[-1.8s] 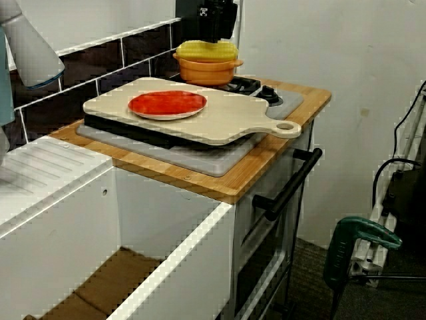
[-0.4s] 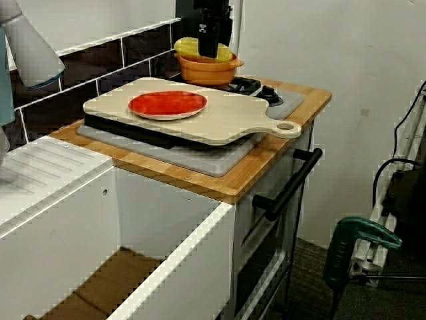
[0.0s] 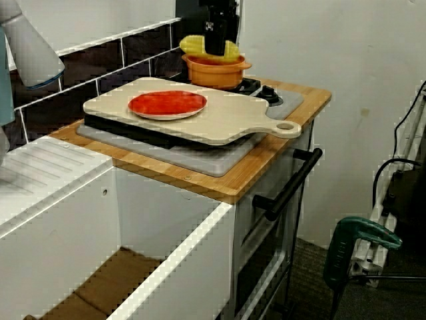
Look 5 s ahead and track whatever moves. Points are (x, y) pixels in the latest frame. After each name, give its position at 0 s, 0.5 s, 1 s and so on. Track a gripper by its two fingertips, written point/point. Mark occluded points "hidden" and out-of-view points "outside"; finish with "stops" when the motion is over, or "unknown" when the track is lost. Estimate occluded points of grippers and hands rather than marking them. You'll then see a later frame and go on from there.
yellow corn cob: (210, 49) hidden hidden hidden hidden hidden (186, 51) (183, 61) (176, 77) (170, 92) (166, 102)
black robot gripper: (214, 55)/(228, 49) outside outside outside outside outside (190, 61)/(207, 56) (188, 62)/(206, 58) (183, 65)/(204, 60) (178, 68)/(203, 63) (180, 58)/(204, 54)

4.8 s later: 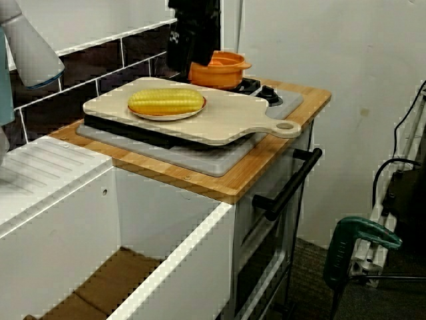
black robot gripper: (175, 70)/(202, 65) (188, 40)/(209, 39) (202, 11)/(216, 13) (193, 30)/(210, 27) (190, 44)/(208, 38) (194, 50)/(212, 45) (198, 55)/(215, 51) (200, 52)/(219, 48) (203, 49)/(223, 45) (208, 49)/(228, 44) (214, 51)/(233, 46)

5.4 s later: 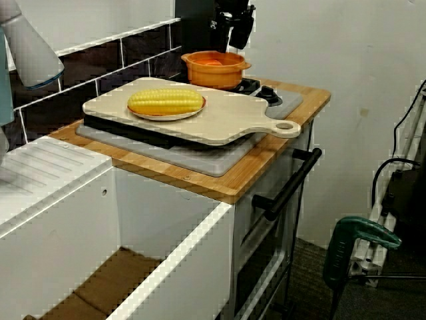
orange pot: (216, 70) (216, 70) (214, 69) (211, 66) (209, 60) (207, 51) (204, 41) (203, 33) (202, 25) (203, 19) (203, 13)
small orange toy food: (210, 65) (210, 65) (208, 64) (205, 61) (203, 56) (201, 46) (198, 36) (197, 28) (196, 20) (197, 13) (197, 7)
black robot gripper: (218, 52)/(238, 48) (222, 60)/(241, 57) (224, 64)/(240, 62) (223, 62)/(235, 59) (221, 57)/(231, 53) (219, 47)/(229, 44) (217, 37)/(227, 34) (216, 29)/(226, 26) (216, 21)/(226, 18) (216, 15)/(226, 11) (217, 8)/(227, 5)

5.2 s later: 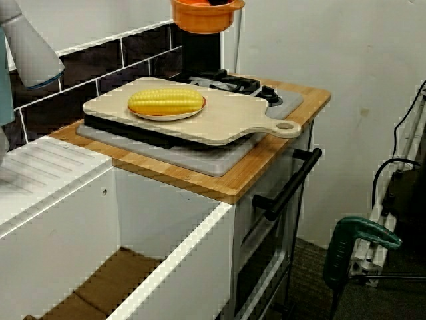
orange pot: (204, 10) (204, 8) (203, 5) (202, 3) (202, 7) (202, 21) (207, 35) (213, 49) (217, 58) (217, 61) (216, 63)
small orange toy food: (197, 4) (198, 2) hidden hidden hidden (196, 17) (201, 29) (207, 44) (210, 54) (210, 56) (210, 59)
black robot gripper: (217, 5)/(227, 2) (218, 3)/(228, 0) outside outside outside (215, 19)/(226, 15) (220, 30)/(231, 27) (226, 44)/(237, 41) (230, 53)/(241, 51) (230, 56)/(241, 54) (228, 59)/(243, 56)

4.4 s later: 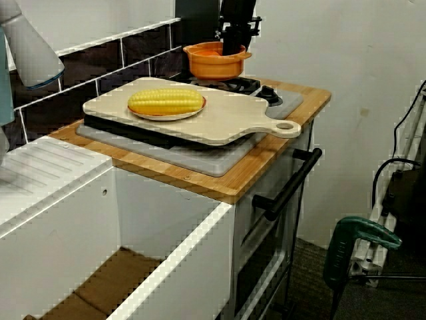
black robot gripper: (230, 56)/(241, 53) (228, 58)/(242, 55) (226, 61)/(244, 58) (223, 63)/(245, 60) (220, 58)/(243, 54) (217, 50)/(240, 47) (214, 43)/(237, 39) (210, 46)/(232, 43) (210, 50)/(231, 47) (209, 56)/(230, 52) (209, 62)/(229, 58)

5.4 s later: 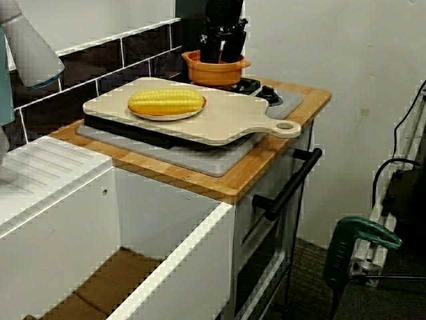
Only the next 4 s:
black robot gripper: (208, 67)/(229, 63) (208, 68)/(226, 65) (208, 69)/(223, 66) (207, 70)/(220, 67) (207, 71)/(221, 67) (208, 72)/(225, 68) (208, 73)/(228, 68) (207, 68)/(228, 63) (206, 60)/(226, 55)

